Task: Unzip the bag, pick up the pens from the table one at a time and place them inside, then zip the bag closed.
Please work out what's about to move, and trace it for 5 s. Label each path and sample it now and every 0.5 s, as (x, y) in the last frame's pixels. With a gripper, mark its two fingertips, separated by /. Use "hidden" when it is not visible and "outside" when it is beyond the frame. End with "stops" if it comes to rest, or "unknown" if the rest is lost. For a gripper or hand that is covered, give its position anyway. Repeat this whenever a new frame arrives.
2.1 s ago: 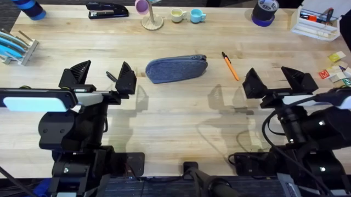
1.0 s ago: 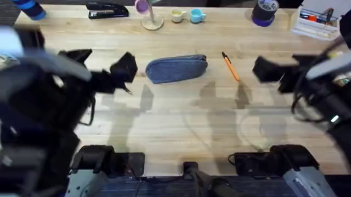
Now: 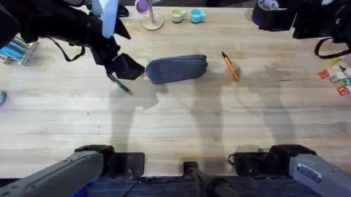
robot's left gripper: (132, 38)/(145, 65) (137, 39)/(145, 69) (143, 49)/(149, 74) (154, 56)/(158, 75) (157, 65)/(157, 65) stops
robot's right gripper: (266, 18)/(300, 16) (266, 18)/(300, 16) (266, 18)/(300, 16) (266, 18)/(300, 16) (256, 18)/(286, 17) (220, 33)/(240, 33) (212, 42)/(229, 46) (198, 55)/(211, 62) (188, 51)/(202, 57) (197, 54)/(197, 54) (196, 54)/(196, 55)

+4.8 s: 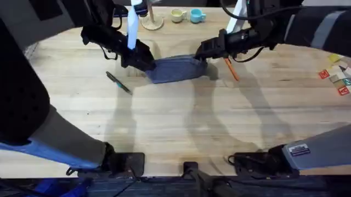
robot's right gripper: (197, 54)/(197, 54) (188, 48)/(188, 48) (161, 43)/(161, 43) (166, 43)/(174, 41) (195, 55)/(220, 49) (196, 57)/(222, 54) (191, 62)/(217, 61) (183, 60)/(207, 62) (175, 62)/(196, 63) (186, 64)/(189, 64) (186, 63)/(186, 63)

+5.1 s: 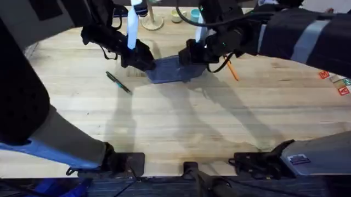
robot's left gripper: (157, 65)/(157, 65) (157, 65)/(157, 65) (155, 66)/(155, 66) (152, 65)/(152, 65) (153, 65)/(153, 65) (154, 61)/(155, 69) (155, 56)/(159, 76) (143, 50)/(149, 70) (130, 38)/(139, 64) stops
robot's right gripper: (184, 62)/(184, 62) (165, 65)/(165, 65) (152, 63)/(152, 63) (146, 61)/(146, 61) (151, 64)/(170, 46) (170, 40)/(193, 23) (172, 46)/(192, 26) (180, 46)/(197, 18) (179, 56)/(191, 32) (183, 50)/(194, 24) (183, 56)/(183, 56)

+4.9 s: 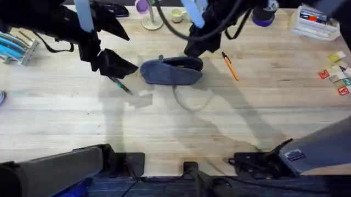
robot's right gripper: (184, 51)/(184, 51) (179, 61)/(179, 61) (175, 62)/(175, 62) (175, 73)/(176, 52) (174, 72)/(176, 51) (188, 31)/(203, 3) (226, 25)/(250, 9) (230, 45)/(252, 37) (218, 65)/(236, 61) (226, 64)/(235, 61) (229, 62)/(229, 62)

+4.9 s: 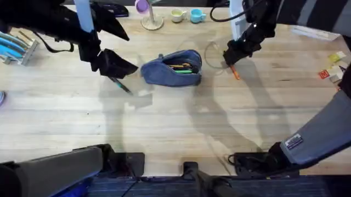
orange pen: (231, 65) (228, 65) (212, 61) (197, 58) (193, 61) (184, 65) (179, 63) (177, 63) stops
robot's left gripper: (130, 39)/(139, 65) (130, 39)/(139, 65) (130, 39)/(139, 65) (130, 39)/(139, 65) (130, 39)/(139, 65) (130, 39)/(139, 65) (130, 39)/(139, 65) (130, 39)/(139, 65) (129, 43)/(140, 64) (104, 51)/(129, 43) (105, 57)/(125, 34)
robot's right gripper: (229, 62)/(229, 62) (226, 61)/(227, 61) (202, 51)/(202, 51) (194, 57)/(194, 56) (189, 60)/(189, 60) (180, 64)/(180, 64) (172, 62)/(172, 61) (171, 73)/(173, 51) (168, 61)/(175, 35) (166, 48)/(175, 19) (164, 45)/(176, 17)

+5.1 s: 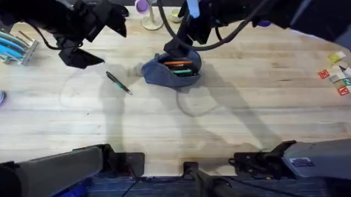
black and teal pen: (119, 83) (119, 83) (119, 83) (120, 82) (120, 81) (120, 80) (143, 65) (165, 50) (188, 36) (180, 59) (175, 66)
robot's left gripper: (103, 59)/(122, 36) (91, 70)/(109, 46) (107, 83)/(126, 67) (113, 86)/(128, 72) (120, 79)/(120, 79) (119, 78)/(120, 78) (127, 26)/(127, 26) (173, 9)/(173, 9) (191, 34)/(191, 34) (185, 57)/(185, 57) (173, 63)/(173, 64)
robot's right gripper: (164, 43)/(177, 15) (164, 40)/(178, 11) (164, 40)/(178, 11) (164, 40)/(178, 11) (170, 35)/(185, 8) (171, 37)/(186, 10) (196, 33)/(215, 9) (214, 40)/(234, 17) (224, 36)/(247, 15) (224, 36)/(247, 15) (224, 33)/(247, 11)

